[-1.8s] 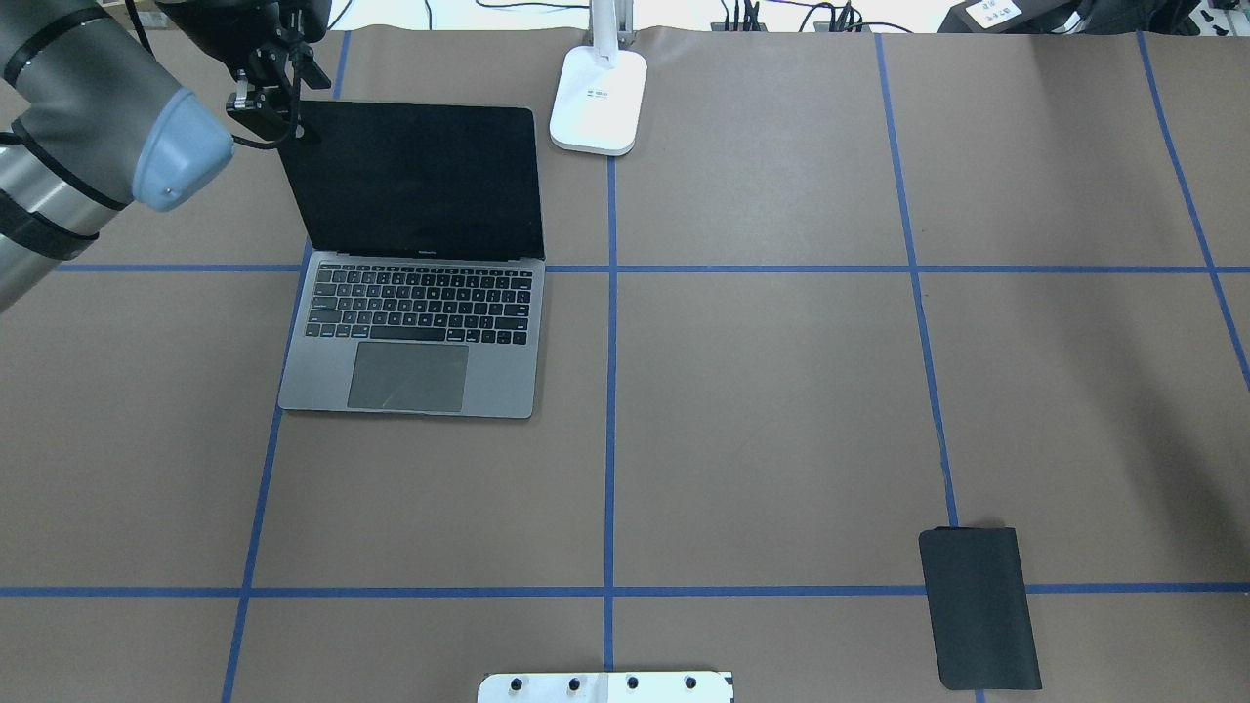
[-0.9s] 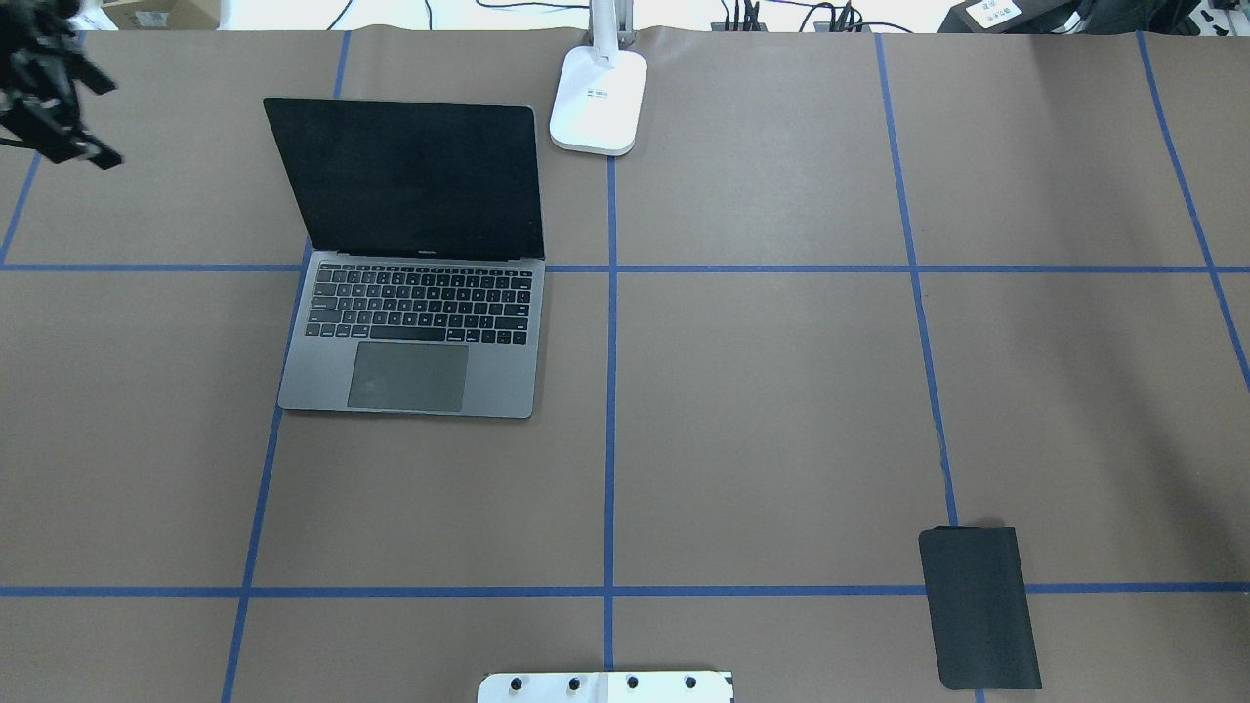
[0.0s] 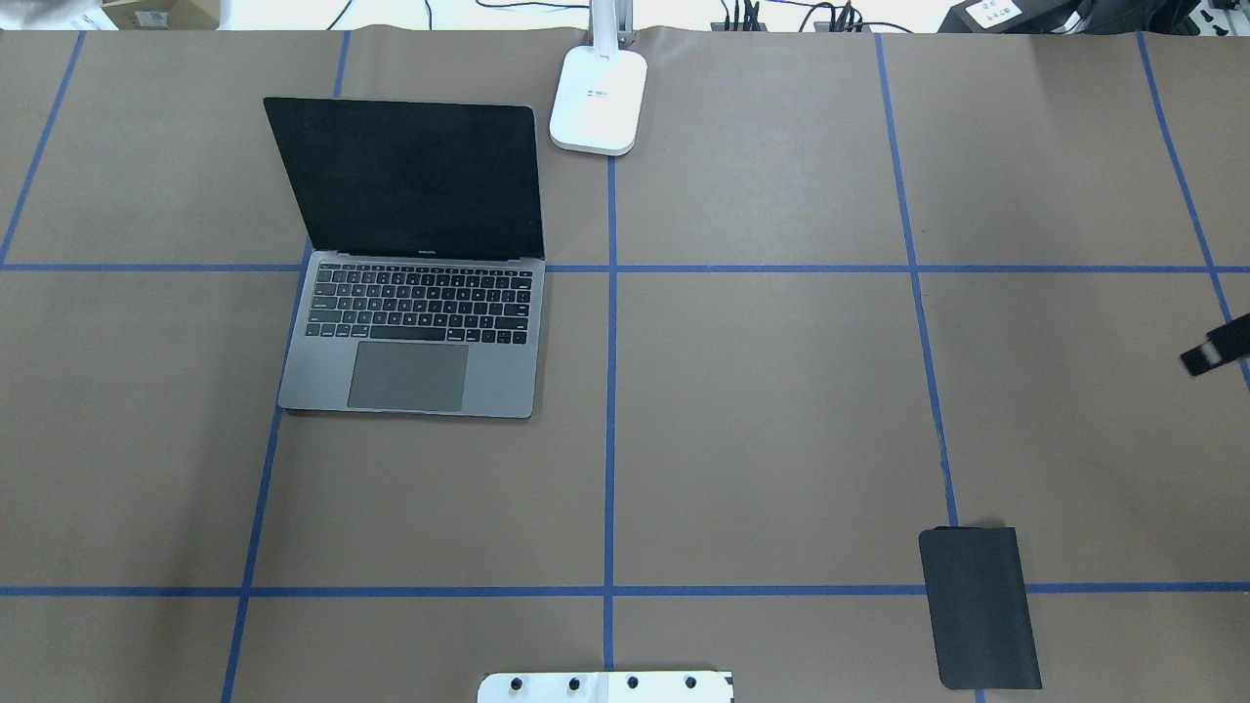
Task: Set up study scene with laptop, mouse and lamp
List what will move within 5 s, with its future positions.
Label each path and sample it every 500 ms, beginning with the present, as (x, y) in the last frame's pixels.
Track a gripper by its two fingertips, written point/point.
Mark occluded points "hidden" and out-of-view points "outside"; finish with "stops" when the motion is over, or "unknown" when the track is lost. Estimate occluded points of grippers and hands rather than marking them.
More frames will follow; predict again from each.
robot's left gripper: outside outside outside outside outside/(23, 476) outside/(61, 492) (1, 498)/(79, 503) (12, 500)/(88, 507) stops
robot's right gripper: (1191, 364)/outside (1091, 467)/(1154, 437) (1056, 461)/(1121, 435) (1068, 474)/(1136, 451) (1068, 491)/(1140, 468) (1040, 529)/(1116, 510) (1019, 529)/(1092, 518) (990, 534)/(1060, 530) (987, 557)/(1046, 552) (988, 582)/(1041, 576) (997, 591)/(1044, 585)

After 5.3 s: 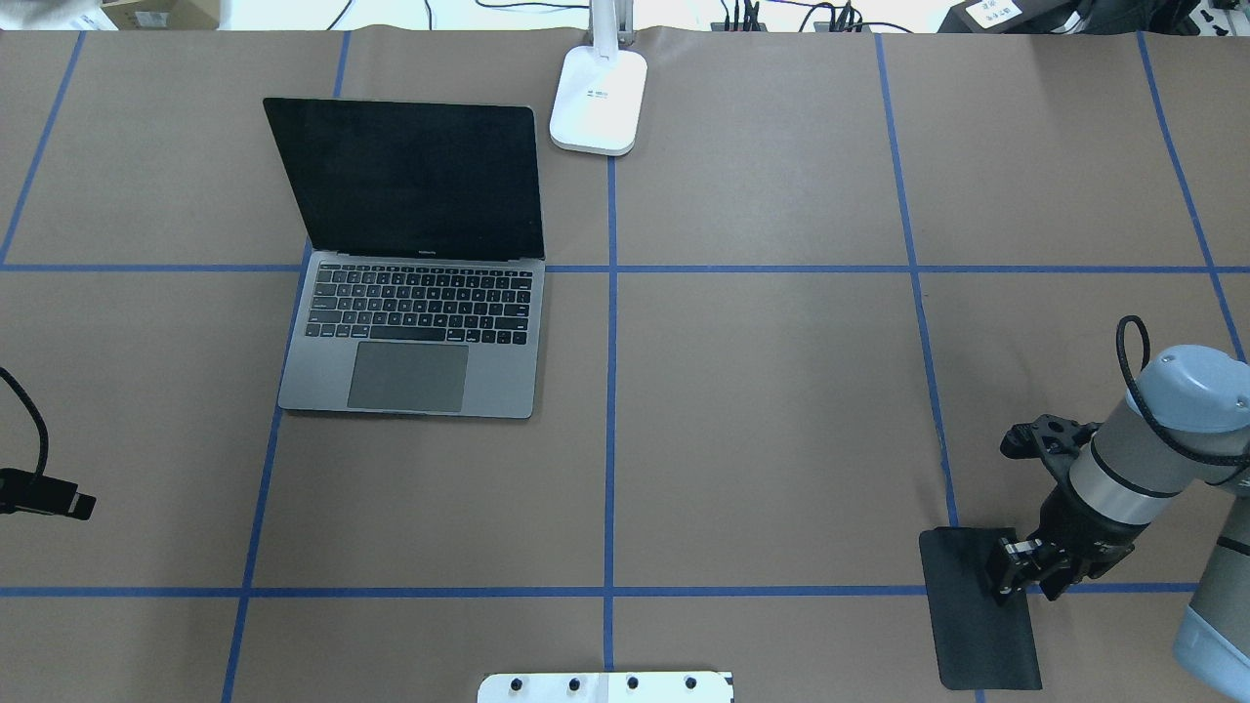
black mouse pad: (980, 607) (980, 607) (982, 598) (977, 578) (926, 499) (875, 421) (825, 351) (778, 300) (755, 277) (742, 264) (729, 252)
robot's left gripper: (11, 501)/(87, 509) (8, 504)/(84, 511) (7, 504)/(82, 511) (6, 504)/(82, 511) outside/(76, 513) outside/(81, 535) outside/(52, 602) outside/(72, 696) outside outside outside
robot's right gripper: (997, 597)/(1044, 592) (1008, 605)/(1030, 602) (1014, 595)/(1022, 594) (1013, 574)/(1015, 574) (998, 520)/(999, 520) (887, 398)/(888, 398) (819, 322)/(820, 322) (782, 284)/(783, 284) (766, 269)/(768, 268) (751, 253)/(752, 253) (735, 235)/(736, 235)

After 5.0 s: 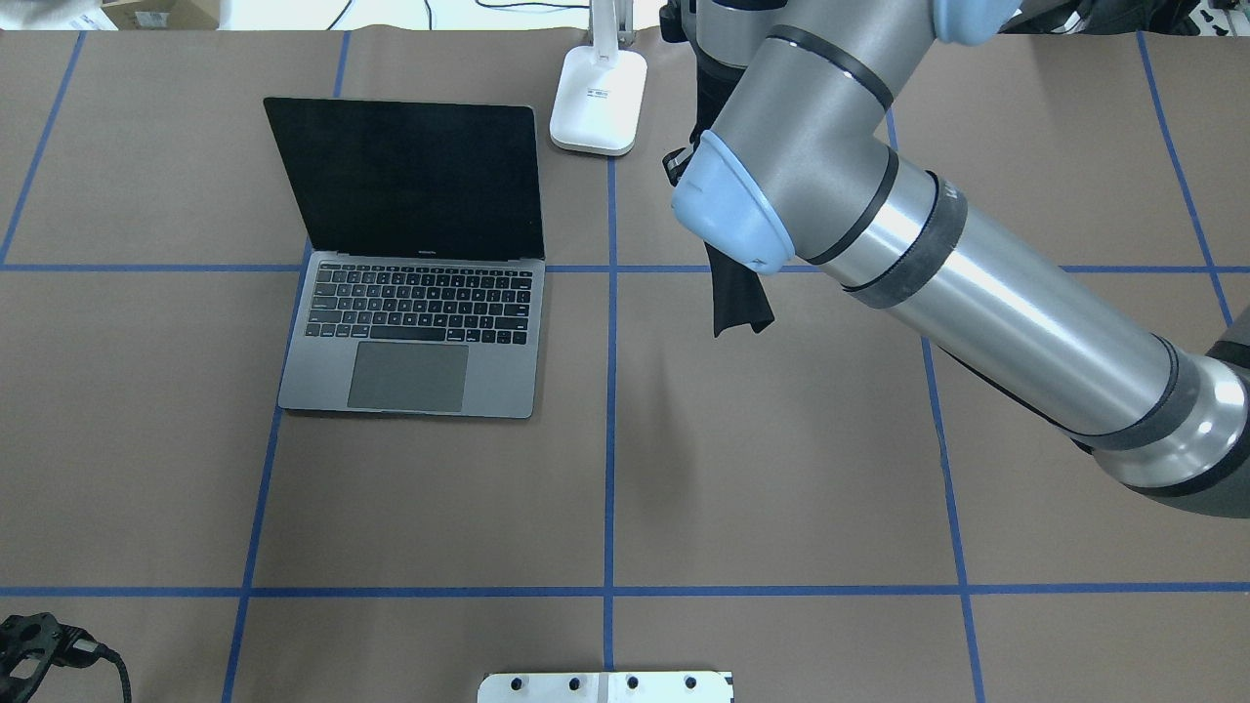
black mouse pad: (728, 252) (744, 266) (747, 305) (734, 361) stops
robot's right gripper: (735, 235)/(737, 235) (757, 252)/(759, 251) (744, 267)/(789, 257) (723, 263)/(813, 242) (730, 265)/(818, 243) (732, 265)/(820, 243) stops

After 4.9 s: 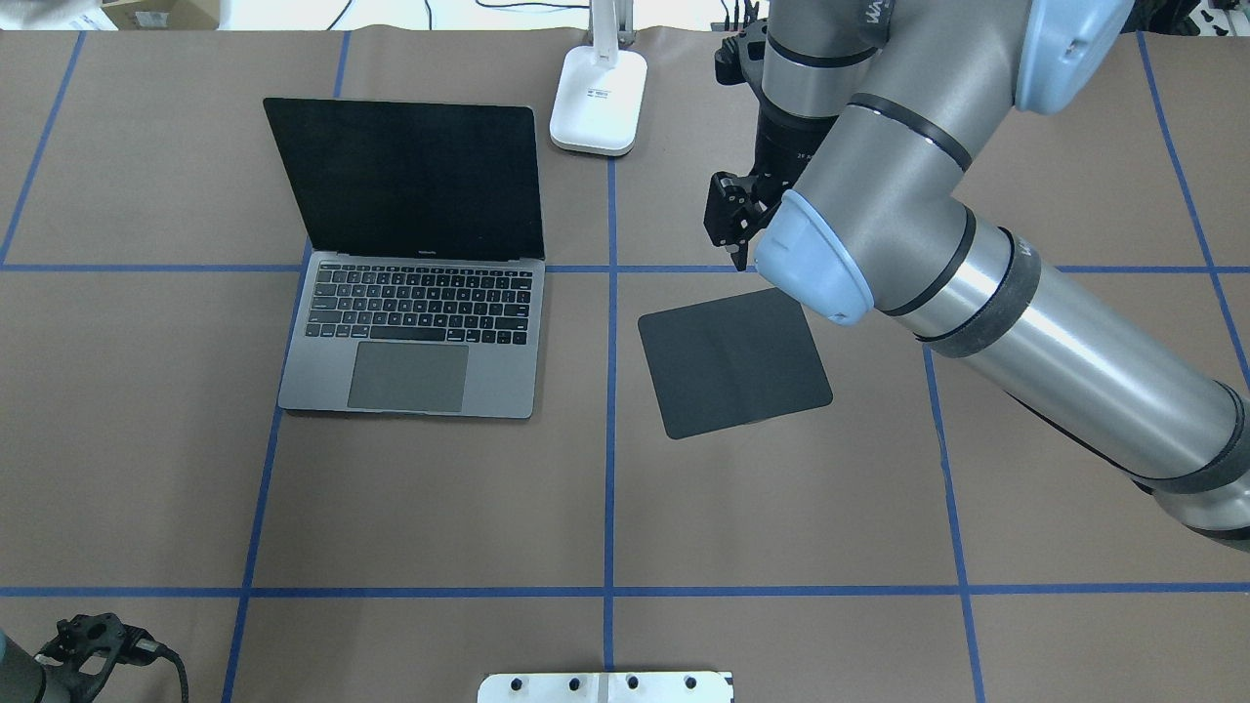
white computer mouse: hidden hidden (148, 695) (181, 646) (274, 561) (377, 482) (480, 402) (564, 358) (629, 349) (694, 340) (706, 338)
robot's left gripper: outside outside outside (144, 657)/(190, 668) (254, 562)/(302, 569) (362, 458)/(412, 463) (456, 385)/(507, 388) (560, 338)/(611, 337) (645, 334)/(695, 328) (680, 340)/(728, 330) (682, 341)/(738, 329)
robot's right gripper: (742, 266)/(827, 243) (742, 266)/(828, 244) (751, 271)/(836, 248) (839, 229)/(919, 201) (935, 190)/(1011, 161) (977, 179)/(1049, 158) (1015, 168)/(1088, 148) (1084, 158)/(1155, 137) (1110, 151)/(1182, 130) stops

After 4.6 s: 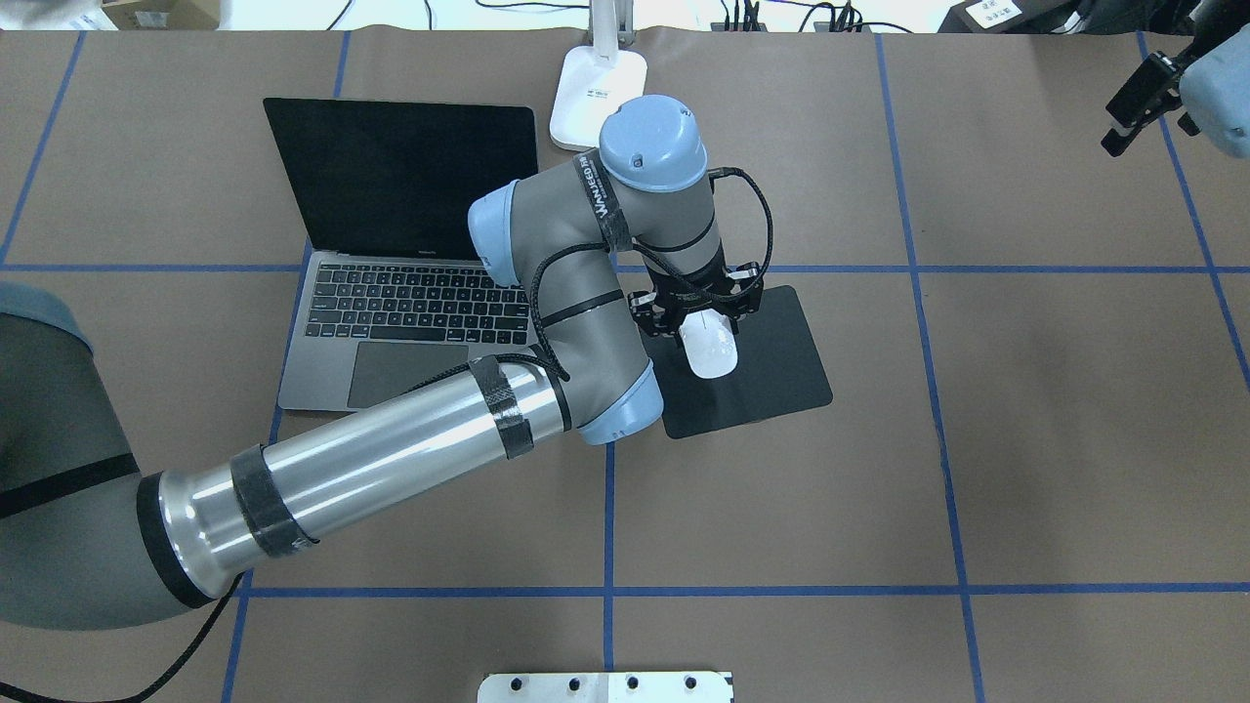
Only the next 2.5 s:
robot's left gripper: (682, 340)/(729, 329) (678, 342)/(743, 328) (641, 321)/(717, 310) (395, 262)/(474, 273) (17, 150)/(92, 167) outside
robot's right gripper: (1113, 151)/(1184, 131) (1124, 151)/(1196, 132) (1242, 171)/outside outside outside outside

